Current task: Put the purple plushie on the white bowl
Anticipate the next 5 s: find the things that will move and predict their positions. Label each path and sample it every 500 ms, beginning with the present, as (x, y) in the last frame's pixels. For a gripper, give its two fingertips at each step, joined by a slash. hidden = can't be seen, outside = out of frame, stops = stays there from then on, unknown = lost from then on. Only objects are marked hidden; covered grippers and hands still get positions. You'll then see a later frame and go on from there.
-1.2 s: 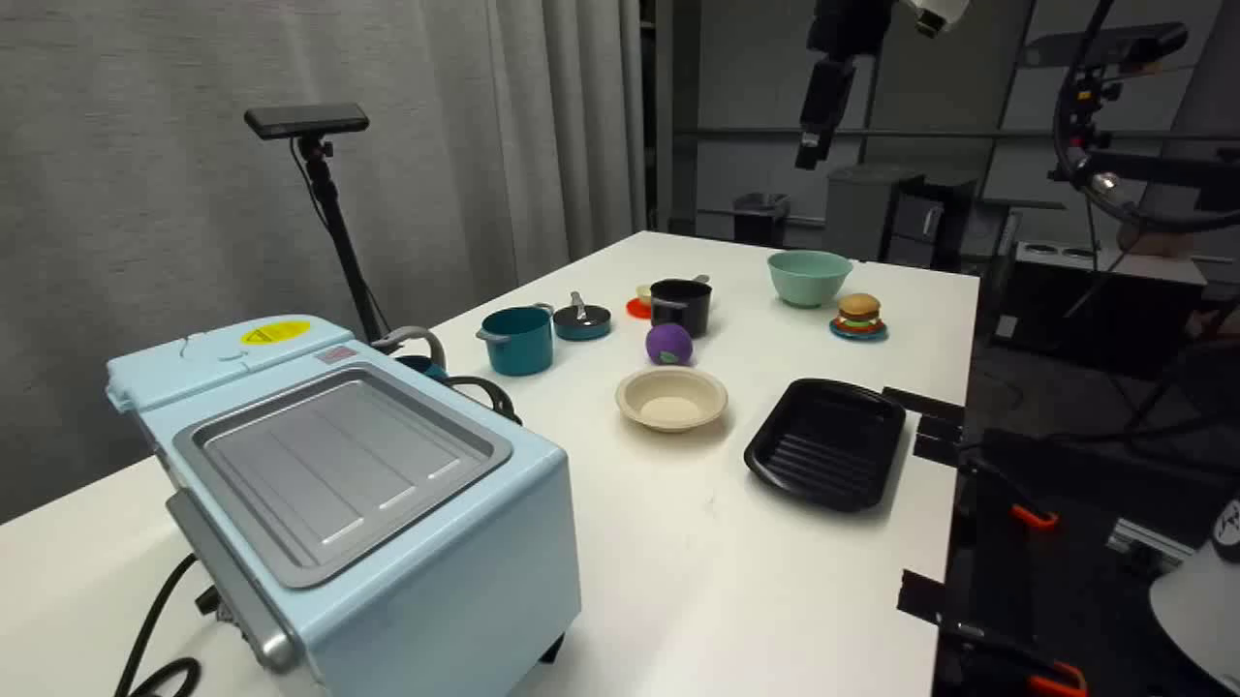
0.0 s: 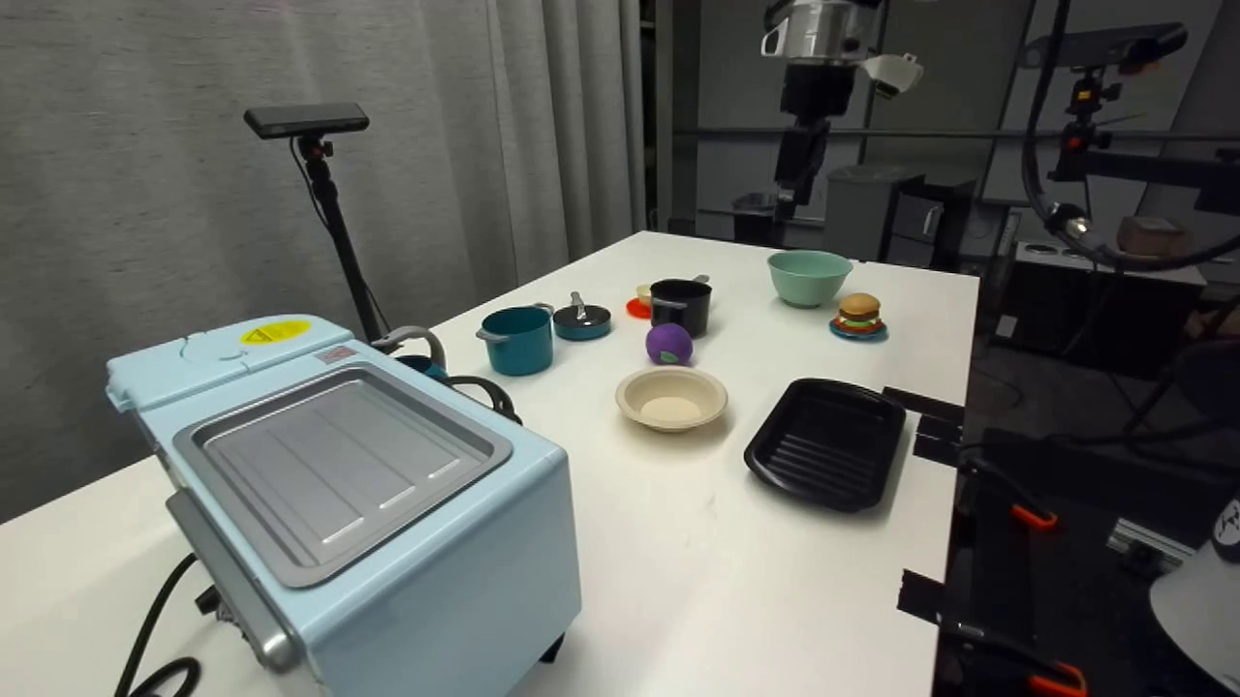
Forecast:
purple plushie: (668, 345) (668, 345) (668, 345) (668, 344) (667, 330) (661, 313) (633, 279) (630, 317) (666, 345) (678, 376) (668, 386)
robot gripper: (783, 213)/(800, 205) (706, 282)/(728, 272) (659, 330)/(683, 318) (655, 343)/(680, 332) (657, 325)/(676, 315) (653, 303)/(667, 295) (627, 268)/(637, 262) (622, 306)/(634, 300) (657, 332)/(668, 323) (668, 362)/(680, 351) (659, 363)/(678, 352)

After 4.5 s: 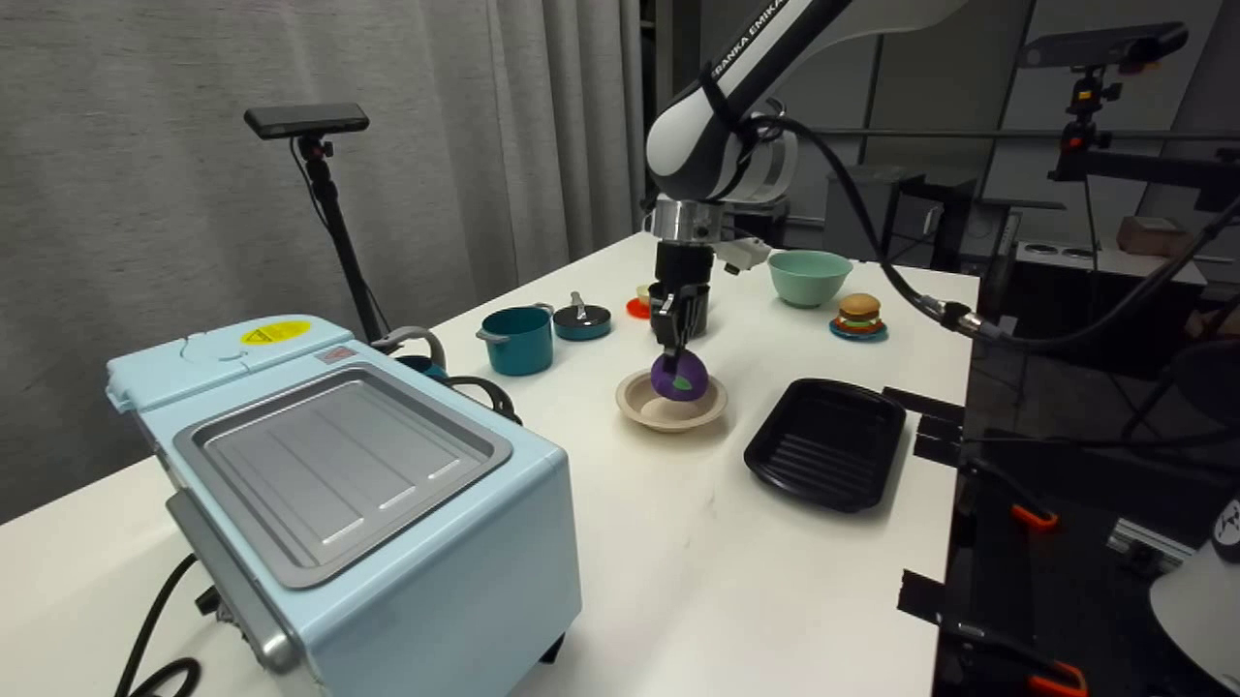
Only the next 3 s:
robot gripper: (668, 362)/(680, 350) (659, 363)/(678, 351) (649, 357)/(675, 346) (638, 307)/(667, 298) (645, 279)/(673, 272) stops

